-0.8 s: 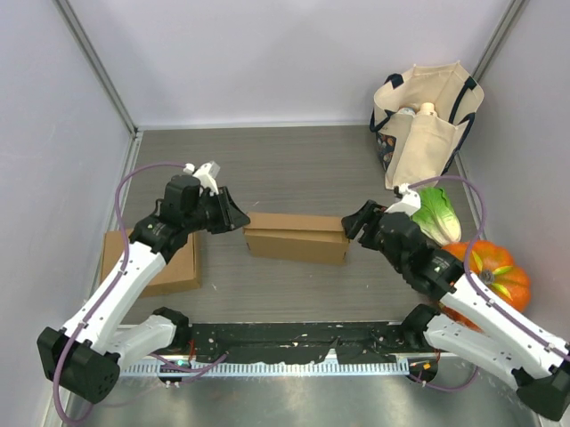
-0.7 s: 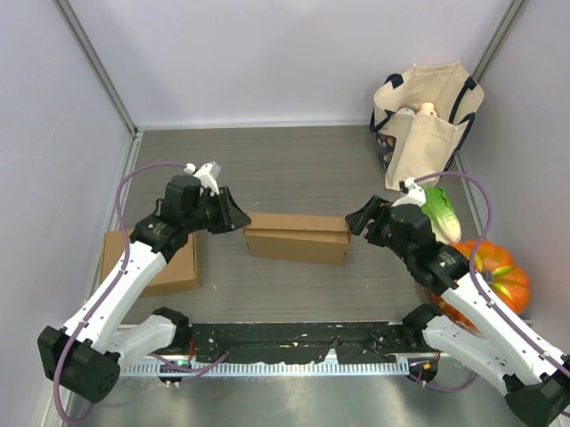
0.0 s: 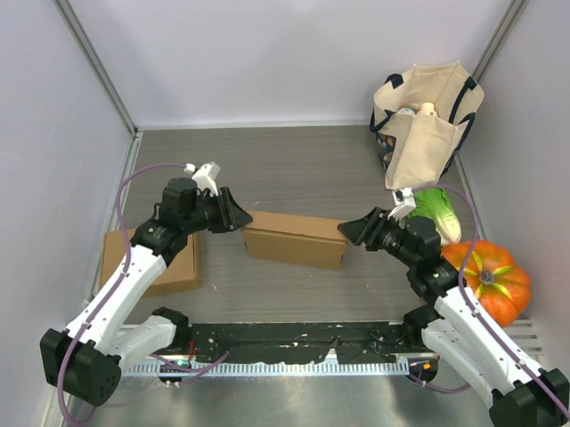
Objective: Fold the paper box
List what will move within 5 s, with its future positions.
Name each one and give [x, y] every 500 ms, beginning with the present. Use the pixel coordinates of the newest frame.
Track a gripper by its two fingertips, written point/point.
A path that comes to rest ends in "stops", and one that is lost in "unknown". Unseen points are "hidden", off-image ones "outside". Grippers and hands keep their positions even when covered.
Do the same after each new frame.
brown cardboard box: [295, 239] [293, 242] [293, 244] [293, 244] [292, 245] [286, 239] [285, 249] [290, 271] [295, 278] [274, 257] [252, 252]
robot's left gripper: [243, 219]/[251, 218] [240, 230]/[247, 228] [241, 229]/[247, 227] [240, 229]/[244, 227] [237, 235]/[243, 231] [237, 234]/[238, 232] [224, 250]/[233, 241] [213, 254]/[232, 237] [244, 289]/[262, 278] [230, 261]/[245, 250] [207, 249]/[228, 237]
robot's right gripper: [339, 226]/[349, 228] [341, 233]/[346, 234] [339, 231]/[346, 233] [346, 235]/[347, 235] [344, 237]/[348, 240] [339, 237]/[344, 241] [329, 254]/[338, 255] [332, 268]/[347, 274] [329, 266]/[344, 270] [311, 255]/[322, 258] [288, 254]/[298, 257]

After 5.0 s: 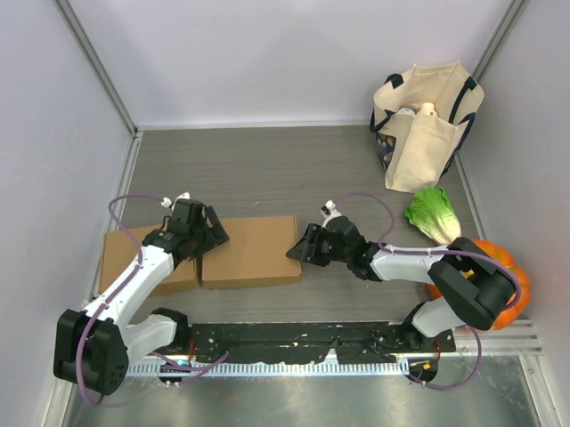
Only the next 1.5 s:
brown cardboard box: [250, 252] [246, 251] [242, 251] [239, 249]
robot's left gripper: [206, 249]/[228, 237] [196, 234]/[224, 223] [190, 214]/[219, 207] [202, 211]/[228, 208]
robot's right gripper: [288, 254]/[298, 257] [284, 252]/[294, 254] [279, 252]/[291, 254] [297, 236]/[315, 235]

